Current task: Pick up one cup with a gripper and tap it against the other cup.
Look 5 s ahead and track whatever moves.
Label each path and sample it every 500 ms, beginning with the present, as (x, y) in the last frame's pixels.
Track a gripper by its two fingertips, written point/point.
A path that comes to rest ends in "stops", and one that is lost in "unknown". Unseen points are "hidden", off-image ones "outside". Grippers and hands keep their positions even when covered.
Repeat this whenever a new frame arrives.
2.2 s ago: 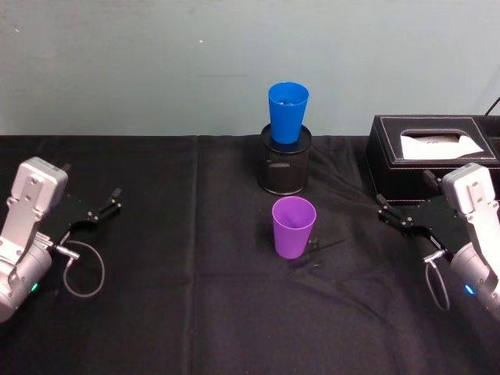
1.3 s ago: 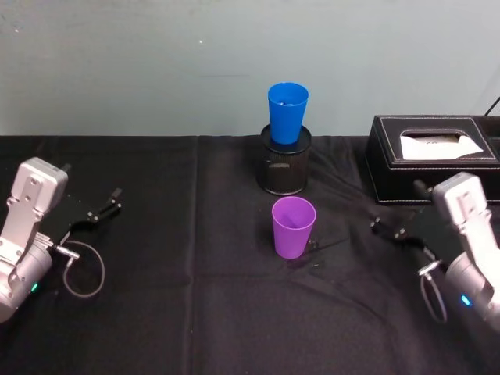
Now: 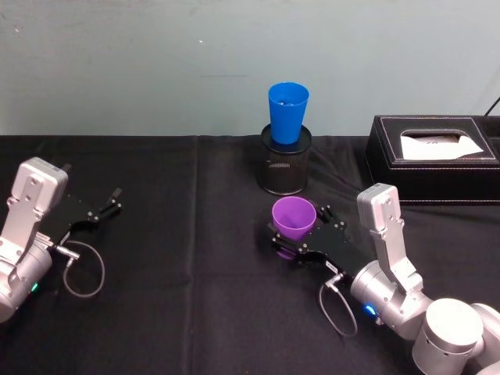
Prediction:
purple plastic cup: (293, 227) (293, 225) (301, 195) (304, 186) stops
robot's right gripper: (270, 228)/(308, 205) (270, 223)/(301, 205) (278, 187)/(308, 171) (281, 179)/(311, 164) stops

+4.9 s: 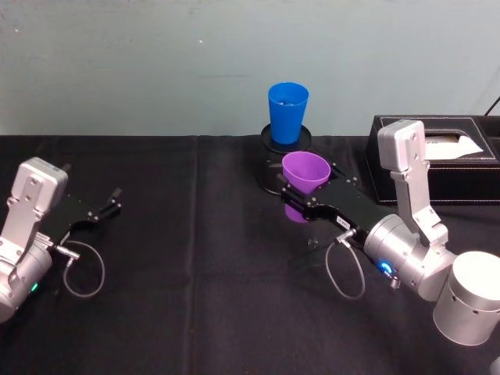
purple plastic cup: (305, 185) (305, 185) (305, 185) (305, 185) (305, 185) (305, 185) (305, 185) (305, 185) (305, 185) (304, 175) (303, 162)
robot's right gripper: (280, 179)/(311, 164) (280, 179)/(311, 164) (280, 179)/(311, 164) (280, 179)/(311, 164) (280, 179)/(311, 164) (280, 179)/(311, 164) (280, 179)/(311, 164) (280, 179)/(311, 164) (280, 179)/(311, 164) (280, 179)/(311, 164) (281, 161)/(311, 147)

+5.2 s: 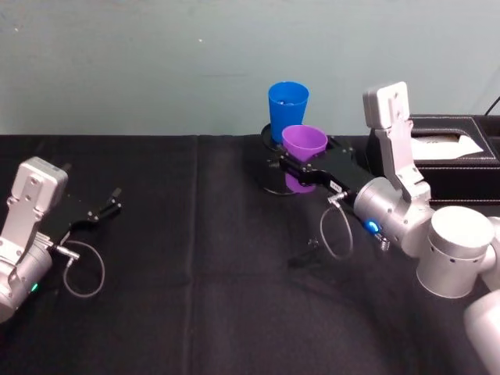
purple plastic cup: (303, 157) (299, 146) (295, 135) stops
robot's right gripper: (280, 151)/(311, 138) (275, 133)/(305, 122) (273, 124)/(303, 114) stops

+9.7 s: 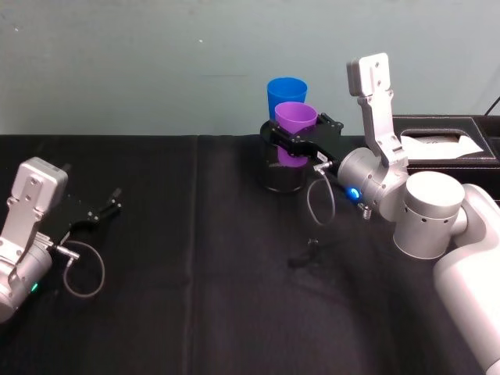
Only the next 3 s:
purple plastic cup: (295, 133) (291, 162) (294, 214) (296, 223) (298, 232) (299, 237) (299, 237)
robot's right gripper: (273, 124)/(303, 114) (268, 156)/(299, 144) (270, 208)/(303, 192) (278, 226)/(310, 211) (273, 227)/(315, 210) (304, 169)/(353, 155) (346, 170)/(394, 163)

